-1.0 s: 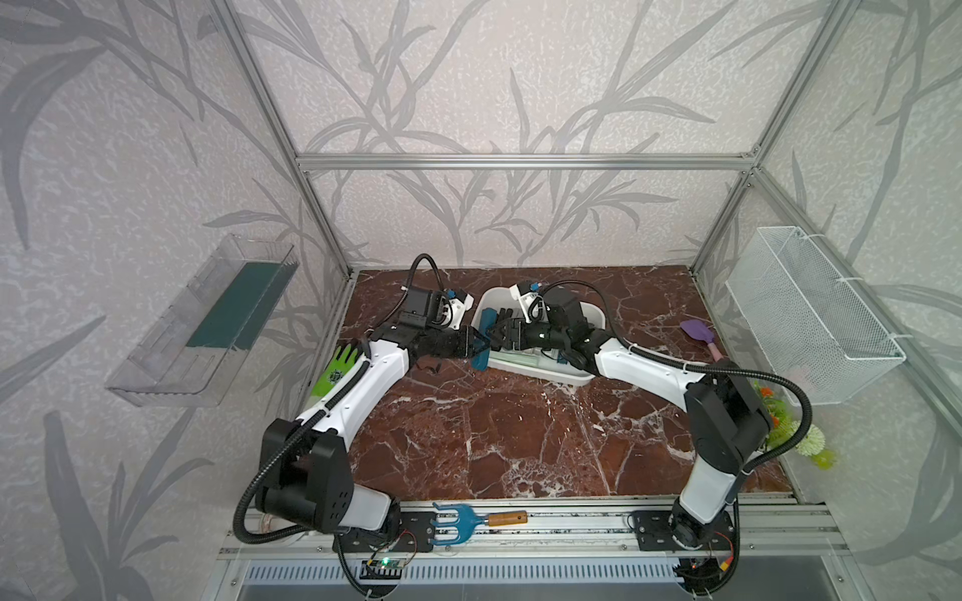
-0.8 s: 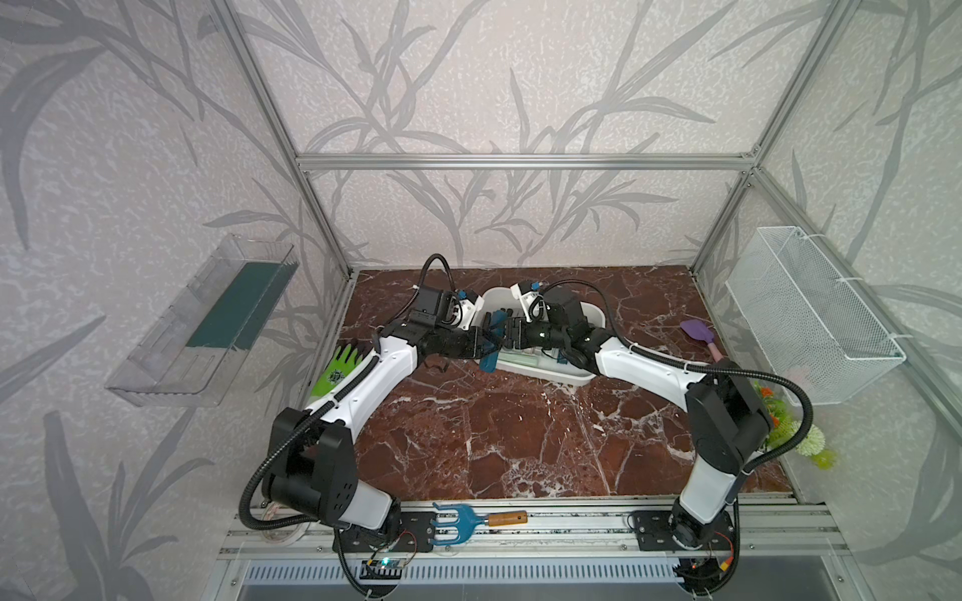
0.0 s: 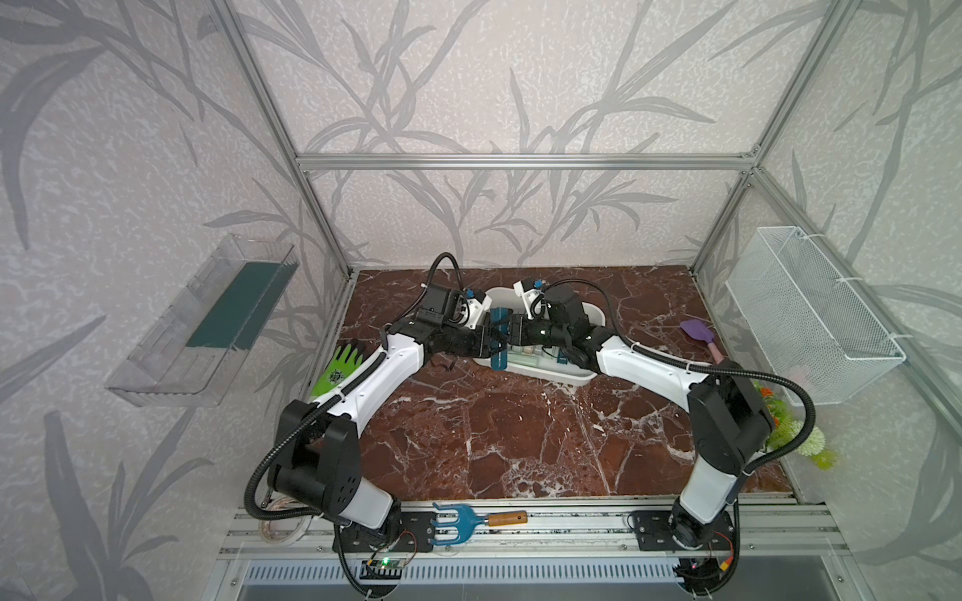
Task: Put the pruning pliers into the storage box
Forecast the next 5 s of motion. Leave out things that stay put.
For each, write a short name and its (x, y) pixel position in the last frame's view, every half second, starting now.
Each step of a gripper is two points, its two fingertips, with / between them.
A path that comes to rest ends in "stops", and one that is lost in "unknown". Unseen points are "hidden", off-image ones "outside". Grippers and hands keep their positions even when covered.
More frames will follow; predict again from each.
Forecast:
dark teal pruning pliers: (501, 340) (513, 343) (548, 334) (564, 343) (564, 357) (562, 360) (559, 363) stops
robot's left gripper: (496, 346)/(506, 346) (462, 324)/(485, 324) (447, 325)/(472, 323) (448, 325)/(472, 323) (448, 325)/(471, 323) (448, 325)/(471, 324) (448, 325)/(471, 324) (448, 325)/(471, 324) (448, 325)/(471, 324) (448, 325)/(471, 324) (436, 321)/(461, 319)
robot's right gripper: (492, 327)/(499, 327) (507, 328)/(515, 327) (545, 309)/(552, 304) (555, 349)/(558, 344) (548, 362)/(550, 355) (546, 369)/(549, 362) (546, 377)/(548, 369) (545, 377)/(547, 369) (549, 381)/(552, 370) (552, 379)/(556, 367) (554, 355)/(559, 345)

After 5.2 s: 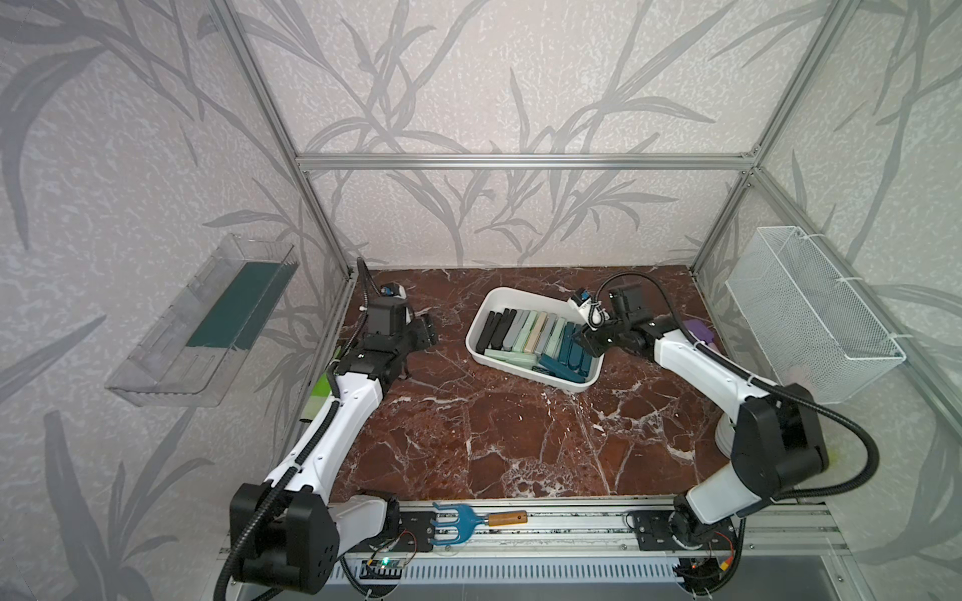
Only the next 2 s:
robot's left gripper: (404, 328)/(432, 322) (364, 354)/(392, 343) (368, 351)/(396, 344) (376, 352)/(405, 347) (376, 357)/(412, 350)
robot's right gripper: (572, 339)/(582, 330) (630, 324)/(663, 326) (639, 333)/(672, 335) (629, 354)/(666, 355) (622, 351)/(658, 349)

